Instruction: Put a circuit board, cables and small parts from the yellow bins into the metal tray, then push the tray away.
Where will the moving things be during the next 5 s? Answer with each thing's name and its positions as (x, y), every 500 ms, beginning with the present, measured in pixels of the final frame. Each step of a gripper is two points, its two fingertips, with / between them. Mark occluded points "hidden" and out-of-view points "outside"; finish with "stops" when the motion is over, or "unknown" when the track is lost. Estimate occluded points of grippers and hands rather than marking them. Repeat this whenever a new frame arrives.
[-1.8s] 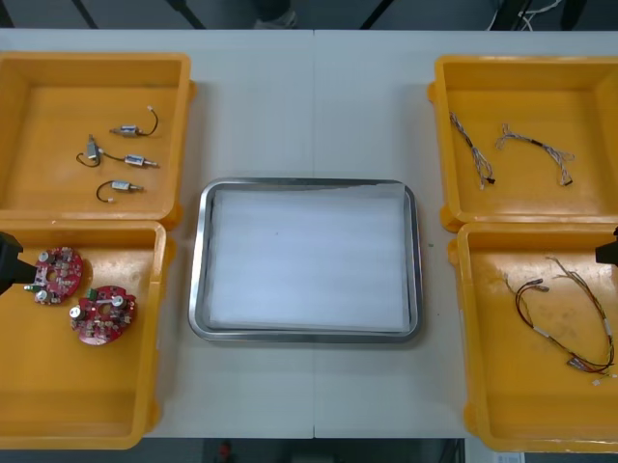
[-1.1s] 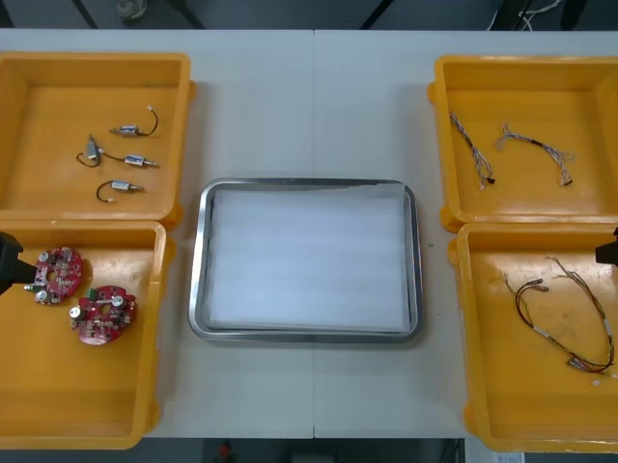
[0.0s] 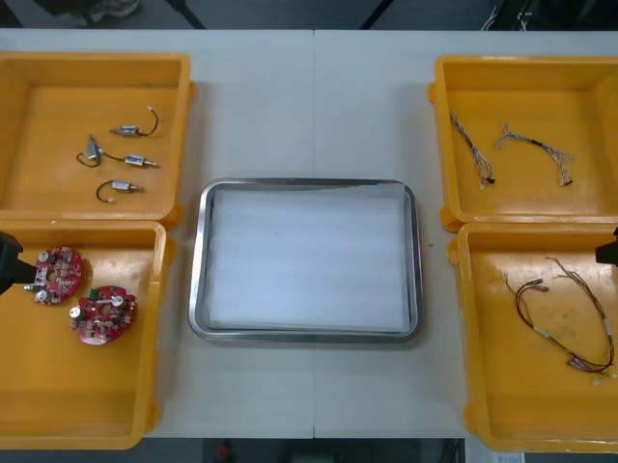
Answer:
left gripper: (36, 269)/(33, 282) (36, 269)/(33, 282) (36, 269)/(33, 282) (38, 271)/(35, 285) (45, 272)/(42, 286) (50, 271)/(38, 280) (46, 269)/(20, 274) (45, 274)/(17, 278) (57, 286)/(34, 283) (63, 292)/(43, 286) (63, 290)/(52, 284)
right gripper: (596, 249)/(597, 261) (596, 249)/(597, 261) (596, 249)/(597, 261) (597, 247)/(598, 260) (603, 247)/(604, 260) (607, 248)/(608, 262) outside outside (599, 322)/(616, 329) (589, 327)/(615, 335) (588, 331)/(614, 337)

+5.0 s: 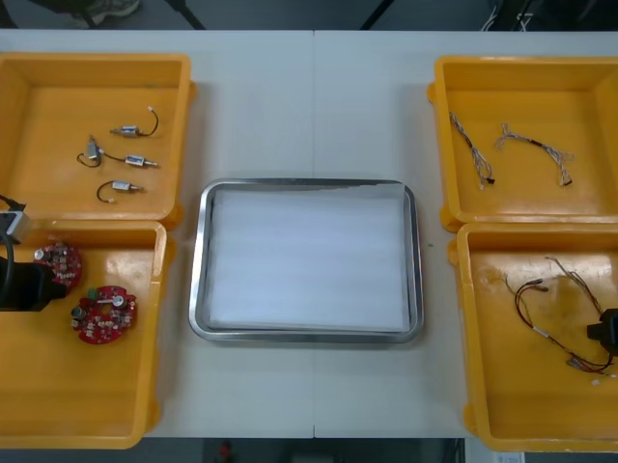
round red circuit board: (55, 271) (55, 271) (54, 275) (53, 278) (38, 272) (47, 254) (118, 248) (211, 258) (240, 269) (261, 280) (261, 285)
red, black and yellow cable: (593, 319) (594, 319) (603, 297) (613, 274) (616, 250) (616, 239) (614, 239) (610, 239) stops
left gripper: (63, 290)/(52, 284) (63, 290)/(52, 284) (57, 295)/(47, 288) (51, 300)/(42, 292) (30, 296)/(22, 288) (41, 280)/(32, 271) (114, 275)/(106, 267) (208, 285)/(199, 277) (237, 293)/(228, 285) (258, 302)/(250, 294) (260, 307)/(247, 298)
right gripper: (588, 331)/(614, 337) (604, 331)/(612, 334) outside outside outside outside outside outside outside outside outside

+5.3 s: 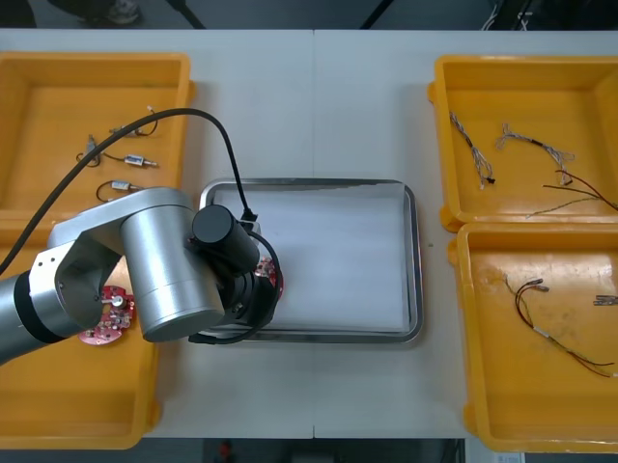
red, black and yellow cable: (608, 241) (604, 242) (558, 242) (484, 239) (418, 248) (359, 265) (335, 283) (336, 286) (338, 283) stops
left gripper: (257, 308)/(238, 296) (252, 299)/(226, 288) (216, 258)/(186, 252) (165, 201)/(133, 199) (134, 168)/(100, 169) (116, 152)/(80, 156) (104, 134)/(68, 142) (99, 129)/(71, 132) (109, 151)/(78, 154) (101, 151)/(82, 154) (94, 148)/(82, 150)
right gripper: outside outside outside (476, 230)/(485, 235) (438, 241)/(447, 246) (374, 259)/(383, 263) (342, 276)/(351, 280) (341, 280)/(350, 284) (334, 279)/(357, 284) (343, 268)/(369, 273) (367, 225)/(395, 234)

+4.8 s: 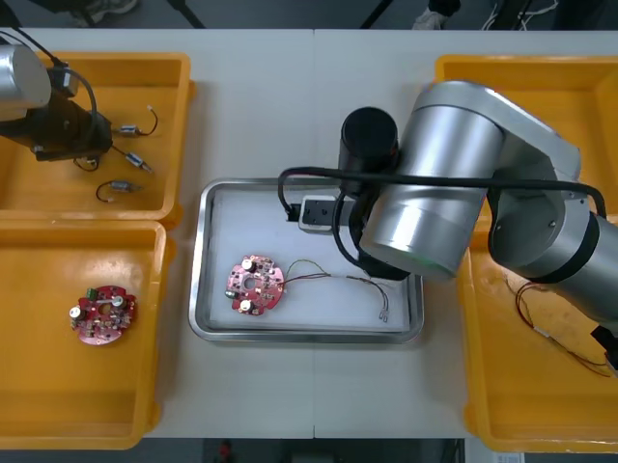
small silver solenoid with wire: (89, 156) (78, 145) (96, 149) (150, 181) (205, 213) (227, 225) (240, 233) stops
left gripper: (98, 152)/(85, 154) (90, 142)/(77, 143) (107, 145)/(94, 146) (160, 177)/(146, 179) (212, 209)/(199, 211) (233, 220)/(220, 223) (245, 226)/(232, 230) (250, 227)/(230, 233) (235, 216)/(209, 222) (195, 188)/(164, 195) (170, 175)/(136, 184)
right gripper: (360, 250)/(388, 257) (377, 188)/(406, 200) (464, 129)/(490, 142) (518, 112)/(542, 116) (571, 94)/(594, 90) (581, 104)/(604, 97) (580, 120)/(604, 113) (574, 123)/(599, 118) (564, 123)/(590, 123) (553, 128)/(579, 130) (544, 140)/(569, 144)

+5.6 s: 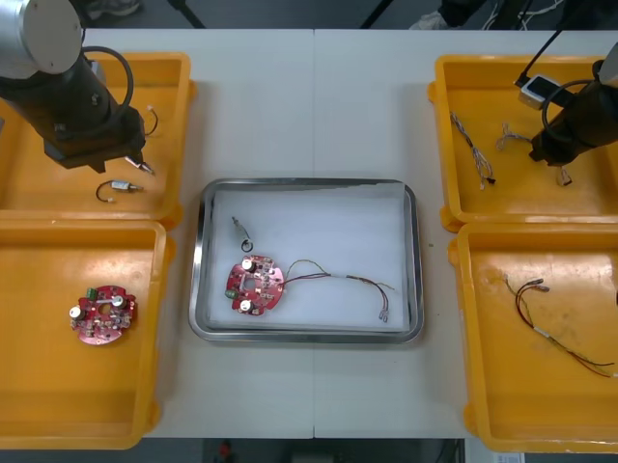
small silver solenoid with wire: (119, 188) (119, 188) (119, 188) (119, 188) (119, 187) (119, 185) (114, 185) (107, 171) (111, 159) (113, 155) (115, 151)
twisted black and white cable: (540, 150) (542, 149) (536, 140) (534, 126) (513, 100) (486, 71) (406, 108) (351, 194) (343, 219) (345, 224) (347, 229)
left gripper: (140, 159)/(101, 171) (130, 165)/(95, 179) (133, 168)/(101, 188) (136, 177)/(105, 198) (134, 181)/(111, 196) (130, 182)/(117, 191) (125, 181)/(111, 191) (118, 167)/(103, 175) (121, 154)/(105, 161) (123, 150)/(106, 156) (125, 146)/(108, 151)
right gripper: (533, 155)/(556, 161) (541, 150)/(550, 155) (539, 138)/(547, 144) (542, 121)/(552, 126) (525, 94)/(535, 99) (502, 65)/(513, 69) (420, 102)/(429, 106) (361, 189)/(370, 192) (347, 212)/(358, 215) (346, 217)/(362, 220) (344, 222)/(365, 226)

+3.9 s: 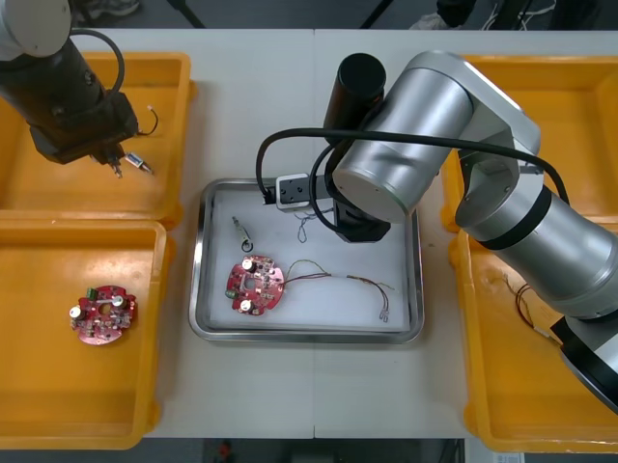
small silver solenoid with wire: (110, 160) (112, 156) (115, 152) (122, 148) (150, 158) (206, 187) (249, 212) (266, 225) stops
twisted black and white cable: (343, 218) (345, 223) (347, 228) stops
left gripper: (121, 155)/(104, 162) (123, 151)/(106, 157) (125, 147)/(108, 152) (131, 143)/(114, 148) (160, 155)/(143, 158) (215, 185)/(199, 186) (256, 211)/(242, 211) (272, 225)/(259, 225) (279, 225)/(264, 227) (282, 220)/(251, 222) (215, 183)/(179, 185)
right gripper: (348, 211)/(357, 214) (346, 216)/(361, 219) (344, 221)/(365, 225) (348, 208)/(371, 215) (391, 194)/(411, 209) (466, 199)/(489, 215) (536, 225)/(561, 239) (579, 258)/(602, 270) (584, 265)/(607, 278) (603, 270)/(616, 278) (598, 273)/(602, 285)

